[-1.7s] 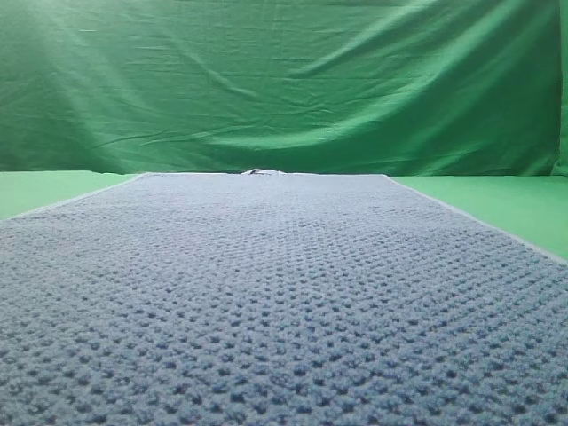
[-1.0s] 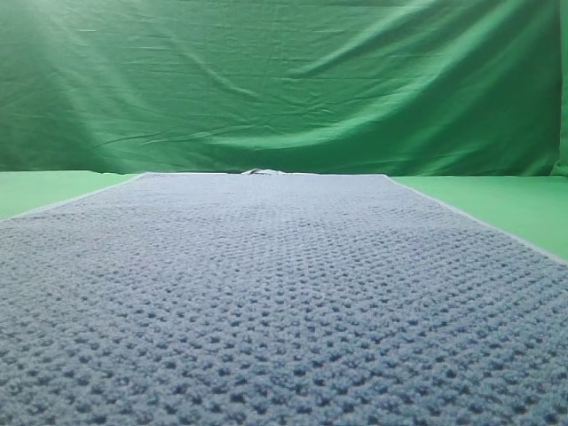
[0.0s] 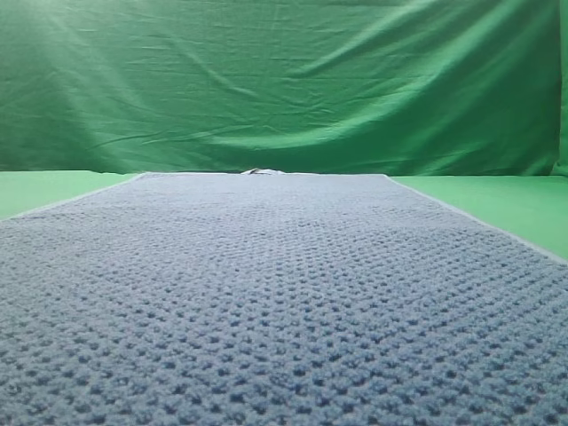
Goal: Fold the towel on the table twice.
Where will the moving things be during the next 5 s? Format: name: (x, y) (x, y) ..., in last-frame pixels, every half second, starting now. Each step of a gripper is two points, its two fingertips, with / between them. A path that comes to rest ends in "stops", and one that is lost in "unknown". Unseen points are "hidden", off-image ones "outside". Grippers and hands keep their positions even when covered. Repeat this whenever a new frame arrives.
left gripper: outside outside outside outside outside outside (9, 174)/(82, 164) (12, 190)/(84, 186) (15, 212)/(87, 214) (34, 211)/(86, 213) (76, 212)/(87, 214)
right gripper: outside outside outside outside outside outside (407, 162)/(485, 162) (400, 183)/(480, 184) (391, 212)/(474, 213) (398, 212)/(460, 212) (414, 211)/(424, 211)

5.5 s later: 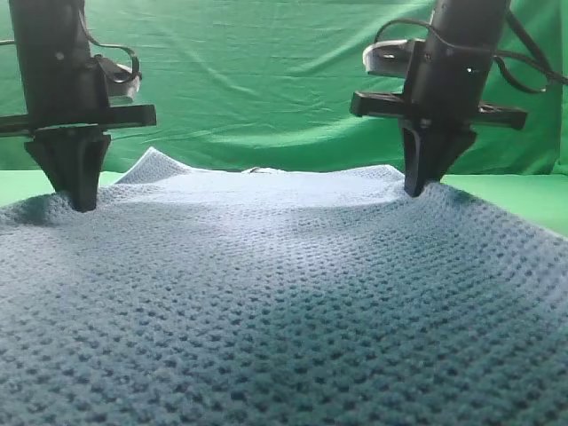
blue knitted towel: (284, 293) (253, 158) (251, 98) (250, 94) (249, 97) (276, 106) (283, 117) (284, 139) (284, 171) (284, 194) (284, 218)
left gripper: (76, 208)/(86, 210) outside outside outside outside outside outside outside outside (49, 119)/(60, 120) (68, 154)/(91, 151)
right gripper: (412, 195)/(422, 193) outside outside outside outside outside outside outside outside (450, 106)/(461, 104) (418, 150)/(442, 147)

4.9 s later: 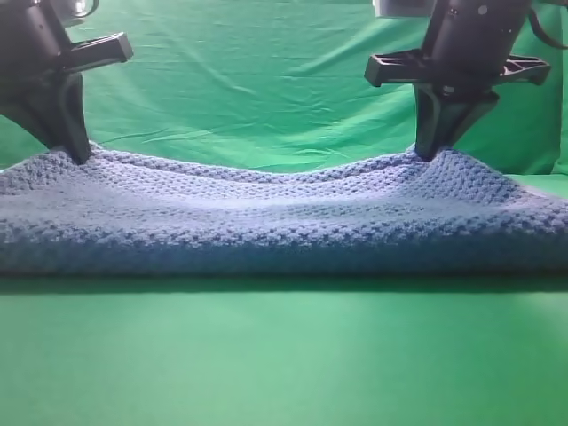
left gripper: (74, 161)/(83, 162) (39, 122)/(130, 99) outside outside outside outside outside outside outside outside outside
right gripper: (424, 160)/(435, 157) (390, 99)/(478, 96) outside outside outside outside outside outside outside outside outside

